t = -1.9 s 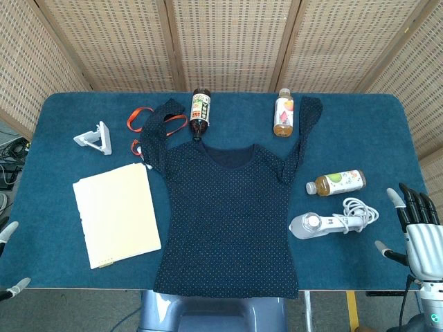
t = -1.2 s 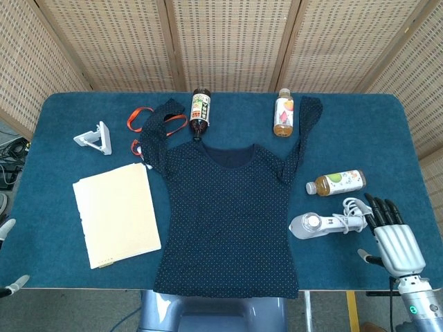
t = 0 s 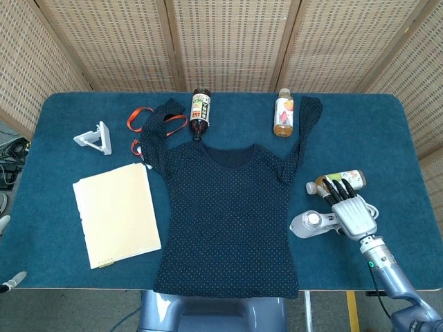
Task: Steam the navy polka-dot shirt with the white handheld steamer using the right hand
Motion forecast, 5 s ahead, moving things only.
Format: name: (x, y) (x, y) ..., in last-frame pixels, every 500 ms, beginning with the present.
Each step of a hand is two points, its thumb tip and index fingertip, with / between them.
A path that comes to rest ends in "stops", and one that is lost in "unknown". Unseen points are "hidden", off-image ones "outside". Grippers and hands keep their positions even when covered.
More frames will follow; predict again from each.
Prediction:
white handheld steamer: (332, 220) (328, 213) (325, 211) (323, 188) (295, 174) (253, 193) (233, 215) (239, 218) (262, 211) (277, 209) (251, 222)
left robot hand: (26, 273)/(9, 216) (24, 271)/(6, 215) (25, 271)/(8, 214) (26, 269)/(9, 212) (27, 264)/(11, 208) (29, 260)/(14, 204) (31, 258)/(17, 203) (32, 258)/(18, 203) (34, 259)/(21, 204) stops
right robot hand: (335, 227)/(318, 187) (318, 220)/(307, 188) (323, 218)/(313, 196) (331, 195)/(319, 174) (302, 182)/(288, 161) (252, 200)/(238, 183) (226, 222)/(212, 208) (236, 225)/(222, 212) (267, 217)/(253, 203) (281, 215)/(268, 200) (250, 229)/(236, 216)

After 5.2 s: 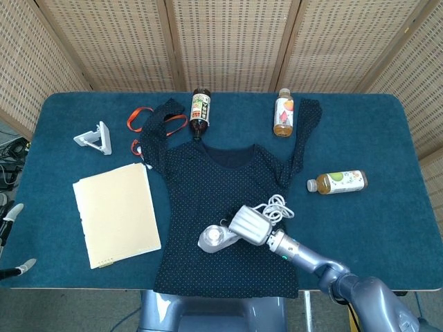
white handheld steamer: (241, 228) (240, 233) (259, 222) (265, 221) (249, 236) (245, 243) (263, 226) (277, 207) (266, 214) (246, 234) (252, 234)
right robot hand: (238, 235)/(224, 223) (238, 241)/(223, 229) (262, 227)/(249, 214) (265, 227)/(252, 213) (246, 246)/(232, 234) (242, 254)/(228, 242) (263, 234)/(250, 220) (281, 212)/(269, 198) (263, 220)/(251, 205) (241, 243)/(227, 231) (251, 243)/(238, 229)

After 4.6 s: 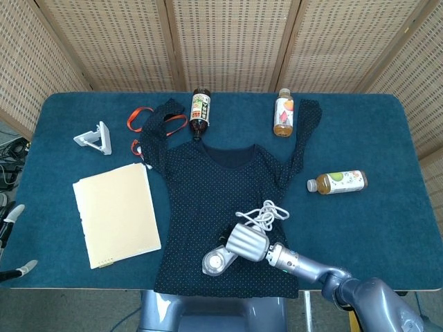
white handheld steamer: (242, 241) (256, 232) (268, 216) (259, 207) (246, 216) (242, 220) (253, 215) (263, 208) (246, 217) (248, 215) (260, 197)
right robot hand: (236, 252)/(222, 239) (257, 240)/(244, 226) (271, 222)/(258, 207) (254, 214)/(243, 198) (238, 226)/(227, 210) (235, 230)/(224, 215) (249, 223)/(238, 208) (260, 216)/(249, 200) (239, 227)/(228, 211) (243, 226)/(231, 210) (260, 206)/(249, 190)

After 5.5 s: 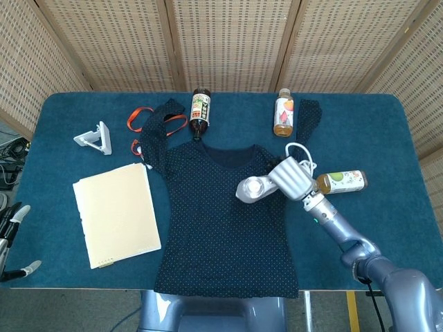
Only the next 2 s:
white handheld steamer: (273, 178) (314, 144) (336, 154) stops
right robot hand: (278, 185)/(267, 168) (315, 150)/(307, 131) (333, 158)/(330, 139) (332, 156)/(330, 130) (325, 156)/(321, 125)

